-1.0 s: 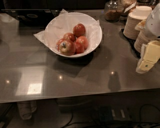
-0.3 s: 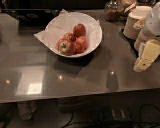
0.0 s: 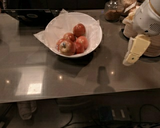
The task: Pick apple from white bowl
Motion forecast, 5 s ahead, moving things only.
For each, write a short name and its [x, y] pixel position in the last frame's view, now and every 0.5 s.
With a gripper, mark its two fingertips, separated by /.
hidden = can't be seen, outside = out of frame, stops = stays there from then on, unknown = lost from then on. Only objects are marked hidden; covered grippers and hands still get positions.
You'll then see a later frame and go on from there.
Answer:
robot gripper with yellow fingers: [126, 64]/[123, 22] [113, 57]/[109, 17] [110, 57]/[107, 17] [96, 56]/[93, 17] [86, 53]/[84, 20] [79, 52]/[77, 24] [75, 49]/[73, 28] [72, 48]/[70, 31] [72, 50]/[70, 30] [70, 51]/[68, 30] [69, 52]/[66, 33]

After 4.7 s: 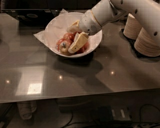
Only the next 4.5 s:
red apple with sticker: [68, 48] [68, 48] [68, 48] [67, 48] [67, 48] [67, 48] [67, 48] [68, 46] [70, 41] [73, 36]
robot gripper with yellow fingers: [70, 51]/[67, 31] [68, 52]/[66, 34] [67, 53]/[64, 37] [68, 54]/[65, 39] [68, 54]/[66, 40] [68, 54]/[66, 41] [68, 54]/[66, 41] [69, 52]/[66, 39] [72, 47]/[69, 33] [75, 42]/[73, 27]

